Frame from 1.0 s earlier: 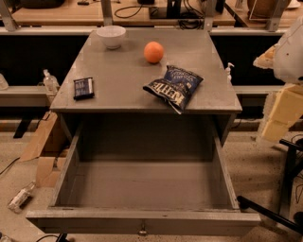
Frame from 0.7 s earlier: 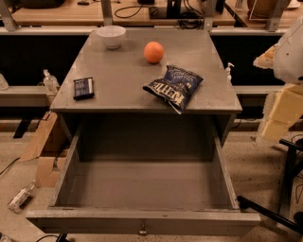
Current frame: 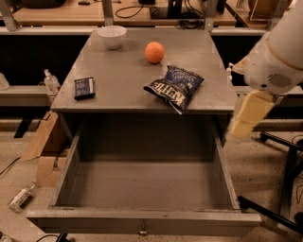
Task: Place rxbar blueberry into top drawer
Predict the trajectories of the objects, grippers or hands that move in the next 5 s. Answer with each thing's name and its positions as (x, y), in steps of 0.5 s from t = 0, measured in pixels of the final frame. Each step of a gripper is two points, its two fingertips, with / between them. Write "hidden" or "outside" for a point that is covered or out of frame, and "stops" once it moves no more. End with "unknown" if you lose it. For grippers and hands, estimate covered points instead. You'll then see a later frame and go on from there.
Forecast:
robot gripper with yellow fingers: (233, 139)/(231, 69) (203, 124)/(212, 71) (173, 108)/(193, 74) (147, 96)/(175, 75) (131, 89)/(161, 72) (114, 82)/(148, 69) (89, 77)/(125, 64) (67, 82)/(104, 68) (54, 90)/(94, 77) (52, 96)/(93, 83) (53, 99)/(93, 86)

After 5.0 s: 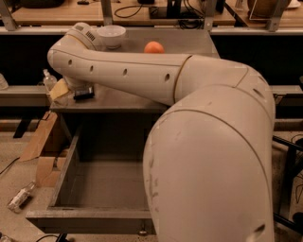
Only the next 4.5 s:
dark blue rxbar snack bar: (84, 88) (84, 88) (83, 89) (84, 87) (89, 77) (98, 89) (114, 116) (108, 148) (109, 169) (112, 170)
robot gripper with yellow fingers: (53, 99)/(93, 86) (56, 97)/(92, 84) (63, 94)/(91, 85) (71, 88)/(91, 82) (75, 77)/(94, 72) (87, 88)/(101, 82) (99, 113)/(110, 106) (95, 146)/(105, 138) (97, 168)/(108, 157) (100, 169)/(112, 157)

